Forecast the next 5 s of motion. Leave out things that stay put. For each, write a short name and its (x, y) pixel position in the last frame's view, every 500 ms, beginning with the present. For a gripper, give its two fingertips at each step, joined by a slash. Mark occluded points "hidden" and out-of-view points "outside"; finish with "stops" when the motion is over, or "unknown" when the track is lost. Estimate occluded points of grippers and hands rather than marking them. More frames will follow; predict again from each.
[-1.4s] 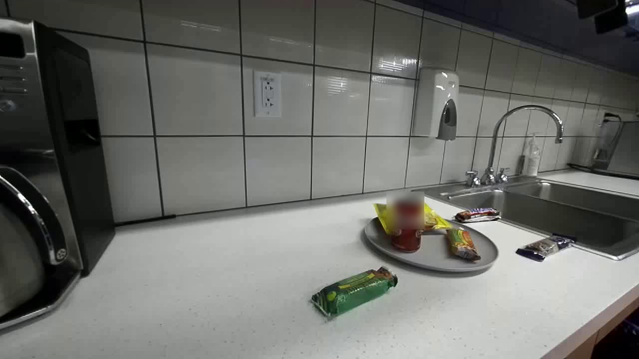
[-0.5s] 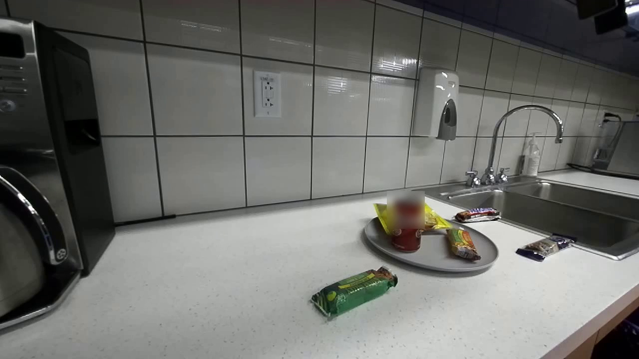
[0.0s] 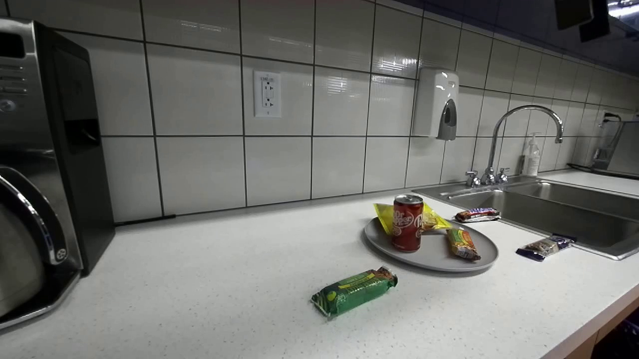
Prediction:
gripper: (589, 40)/(576, 26) (553, 64)/(528, 58) (504, 92)/(463, 94) (481, 111)/(427, 116) (473, 122)/(415, 128) (473, 130)/(417, 138) (472, 130)/(416, 137) (467, 132)/(410, 139) (462, 139)/(406, 145) (458, 160)/(406, 164) (444, 174)/(398, 176)

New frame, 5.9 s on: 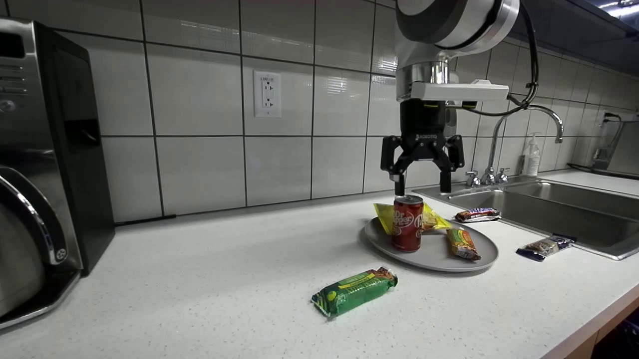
red Dr Pepper can: (406, 223) (406, 223) (406, 223) (406, 223) (406, 223) (403, 220) (393, 211) (378, 207) (360, 214) (342, 222) (329, 226)
gripper: (443, 192)/(402, 196) (440, 201)/(401, 205) (437, 205)/(398, 209) (429, 207)/(393, 212) (418, 214)/(394, 218) (415, 212)/(392, 216) (404, 202)/(381, 204) (392, 196)/(368, 199) (377, 202)/(352, 205) (356, 212)/(332, 216) (337, 213)/(307, 218)

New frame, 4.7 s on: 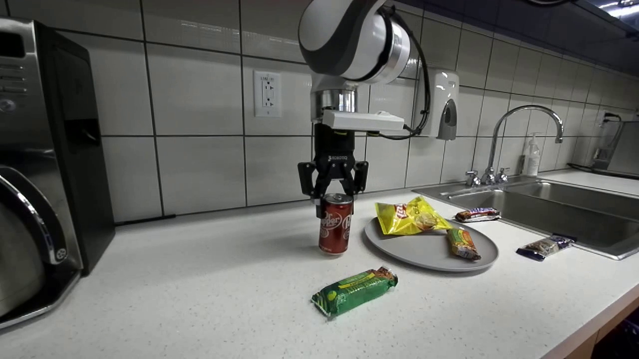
gripper: (348, 214)/(324, 219) (335, 206)/(299, 211) (335, 192)/(298, 195) (360, 181)/(325, 184) (387, 182)/(353, 185) (407, 184)/(372, 187) (417, 189)/(379, 190) (423, 191)/(385, 190) (427, 192)/(391, 189) (430, 199)/(396, 195) (431, 204)/(397, 200)

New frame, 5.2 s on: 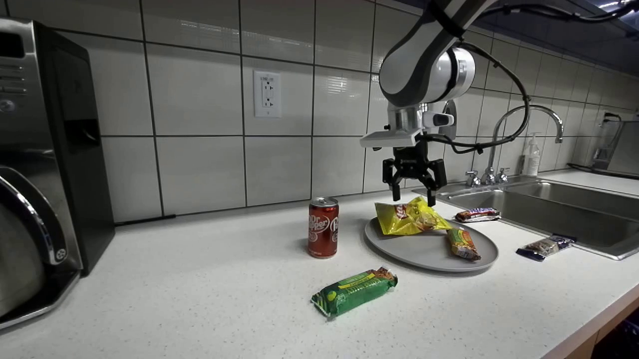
yellow chips bag: (410, 217) (410, 219) (410, 219) (408, 214) (400, 203) (389, 199) (377, 201) (365, 206) (353, 210) (351, 214) (352, 216)
gripper: (431, 206)/(398, 201) (424, 210)/(404, 207) (413, 209)/(412, 209) (411, 206)/(411, 206) (401, 192)/(401, 192) (391, 188)/(391, 188) (374, 185)/(374, 185) (356, 188)/(356, 188) (352, 197)/(351, 197) (354, 201)/(345, 200) (363, 195)/(335, 191)

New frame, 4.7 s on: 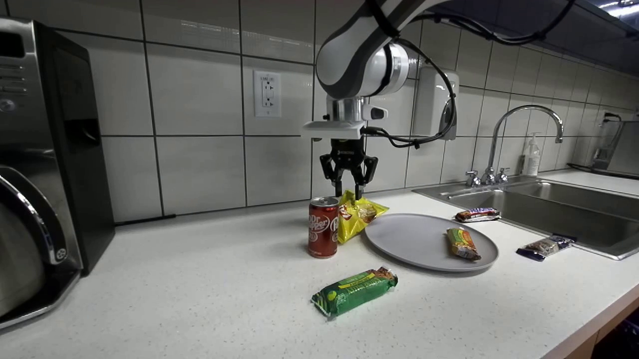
gripper: (358, 199)/(340, 197) (366, 188)/(334, 184) (379, 182)/(345, 178) (399, 179)/(363, 176) (415, 181)/(377, 179) (426, 185)/(385, 183) (431, 186)/(387, 185) (441, 184)/(390, 184) (454, 187)/(397, 187) (452, 202)/(390, 200) (435, 218)/(374, 213)

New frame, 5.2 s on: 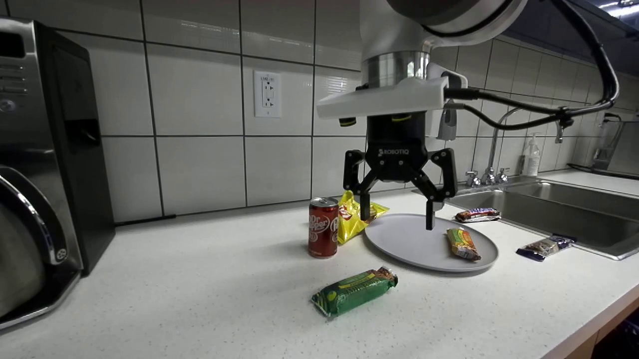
green granola bar: (354, 291) (354, 291) (354, 291) (354, 291) (354, 291) (349, 290) (341, 288) (343, 279) (345, 268) (348, 258) (362, 247)
gripper: (427, 227)/(367, 220) (412, 249)/(354, 239) (395, 262)/(341, 251) (381, 274)/(328, 263) (373, 282)/(322, 268) (375, 288)/(325, 275) (360, 289)/(333, 281) (356, 288)/(335, 281) (357, 276)/(337, 269) (363, 260)/(343, 254) (377, 250)/(357, 244)

